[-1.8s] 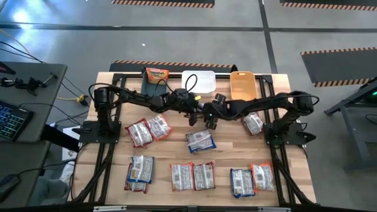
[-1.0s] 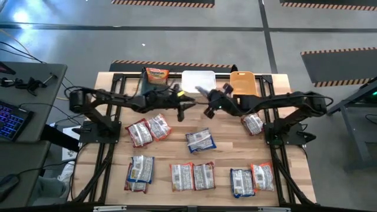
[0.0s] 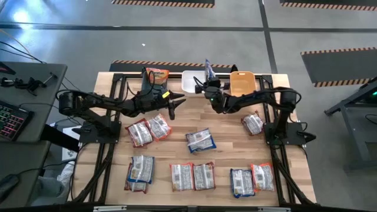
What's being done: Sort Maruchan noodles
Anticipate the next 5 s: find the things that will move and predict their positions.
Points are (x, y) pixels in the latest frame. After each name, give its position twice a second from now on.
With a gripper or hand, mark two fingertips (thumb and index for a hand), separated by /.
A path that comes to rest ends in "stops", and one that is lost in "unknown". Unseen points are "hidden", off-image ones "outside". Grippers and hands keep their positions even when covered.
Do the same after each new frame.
blue noodle packet: (209, 71) (210, 71) (210, 72) (211, 72) (210, 76) (210, 81) (209, 81) (202, 83) (195, 85) stops
robot's left gripper: (185, 96)/(186, 99) (185, 96)/(186, 99) (185, 96)/(186, 100) (185, 96)/(186, 100) (185, 98)/(186, 101) (185, 98)/(186, 101) (185, 98)/(186, 101) (185, 98)/(186, 102) (185, 99)/(186, 102) (181, 102)/(182, 104) (180, 103)/(180, 106)
robot's right gripper: (207, 75)/(210, 75) (209, 75)/(211, 75) (209, 75)/(212, 75) (208, 76)/(212, 76) (207, 79)/(212, 79) (208, 80)/(213, 79) (211, 78)/(215, 78) (203, 78)/(207, 77) (198, 91)/(200, 86) (194, 97)/(195, 88) (191, 97)/(192, 88)

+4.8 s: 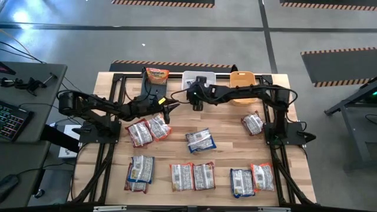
robot's left gripper: (179, 102)/(180, 104) (180, 104)/(180, 106) (180, 104)/(180, 106) (180, 104)/(180, 106) (180, 104)/(180, 106) (179, 104)/(180, 106) (185, 96)/(185, 97) (199, 92)/(199, 92) (190, 93)/(191, 93) (185, 94)/(185, 94) (185, 95)/(185, 95)
robot's right gripper: (192, 96)/(193, 87) (193, 96)/(194, 88) (193, 93)/(193, 92) (192, 91)/(192, 91) (192, 92)/(192, 92) (196, 82)/(196, 82) (208, 82)/(208, 82) (209, 83)/(209, 83) (203, 97)/(204, 94) (199, 100)/(200, 92) (199, 93)/(199, 93)

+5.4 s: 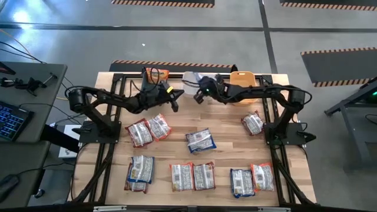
blue noodle packet: (200, 82) (208, 82) (209, 81) (211, 81) (213, 81) stops
robot's left gripper: (184, 90)/(184, 91) (193, 87)/(193, 87) (195, 87)/(195, 88) (195, 88)/(195, 88) (195, 88)/(195, 88) (195, 88)/(195, 88) (195, 88)/(195, 88) (197, 91)/(197, 91) (193, 107)/(193, 107) (169, 128)/(169, 128) (139, 139)/(140, 143)
robot's right gripper: (201, 84)/(201, 84) (208, 88)/(208, 88) (210, 89)/(210, 89) (212, 87)/(212, 87) (213, 86)/(213, 86) (215, 88)/(215, 88) (215, 89)/(219, 89) (215, 86)/(220, 84) (210, 115)/(211, 115) (188, 129)/(188, 129) (190, 130)/(190, 130)

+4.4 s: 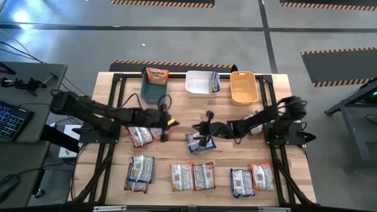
dark red noodle packet: (139, 133) (139, 133) (139, 133) (139, 133) (148, 126) (159, 117) (178, 103) (179, 90) (183, 84) (186, 79) (190, 78)
robot's left gripper: (177, 125)/(177, 125) (144, 138)/(145, 141) (133, 140)/(136, 146) (134, 140)/(134, 140) (145, 123)/(145, 123) (157, 108)/(157, 108) (174, 96)/(174, 96) (176, 83)/(176, 83) (182, 78)/(182, 78) (184, 73)/(184, 73) (190, 74)/(190, 75)
robot's right gripper: (191, 127)/(191, 127) (189, 130)/(189, 130) (191, 128)/(191, 128) (192, 126)/(192, 126) (191, 118)/(191, 118) (190, 112)/(190, 110) (189, 112)/(191, 102) (188, 103)/(192, 93) (185, 97)/(190, 86) (187, 91)/(194, 81) (189, 86)/(196, 76)

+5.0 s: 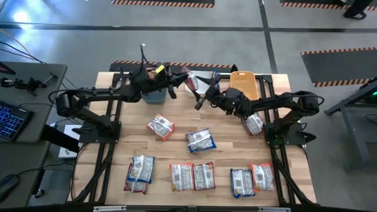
dark red noodle packet: (190, 78) (206, 74) (222, 70) (238, 67) (242, 72) (245, 77) stops
human hand: outside outside outside outside (269, 207)/(277, 198) (268, 201)/(275, 189) (267, 196)/(273, 185) (268, 192)/(273, 182) (269, 193)/(274, 182) outside outside
robot's left gripper: (190, 74)/(190, 75) (190, 74)/(190, 75) (177, 73)/(178, 76) (172, 80)/(174, 84) (173, 81)/(174, 85) (173, 82)/(174, 86) (174, 85)/(175, 89) stops
robot's right gripper: (189, 86)/(196, 76) (193, 80)/(195, 78) (204, 75)/(204, 74) (236, 69)/(236, 68) (243, 74)/(243, 73) (246, 77)/(246, 77) (246, 79)/(246, 78) (246, 77)/(247, 72) (242, 74)/(243, 69) (240, 73)/(241, 72) (240, 83)/(240, 83)

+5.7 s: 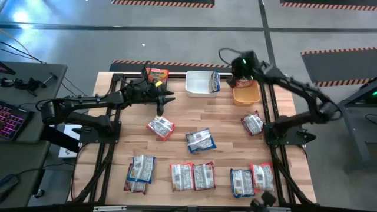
blue noodle packet: (141, 169) (141, 169) (141, 169) (141, 169) (142, 168) (142, 166) (143, 165) (143, 164) (144, 163) (145, 161) (148, 157)
robot's left gripper: (174, 95)/(175, 99) (168, 116)/(168, 118) (151, 142)/(151, 143) (136, 164)/(136, 170) (132, 173)/(132, 181) (132, 173)/(133, 180) (132, 177)/(132, 177) (134, 174)/(135, 177) (129, 170)/(130, 176) (130, 164)/(130, 169) (132, 162)/(132, 162)
robot's right gripper: (231, 71)/(231, 71) (226, 81)/(226, 81) (225, 79)/(225, 79) (224, 82)/(224, 82) (224, 82)/(224, 82) (223, 82)/(223, 82) (223, 83)/(223, 83) (221, 85)/(221, 85) (219, 89)/(219, 89) stops

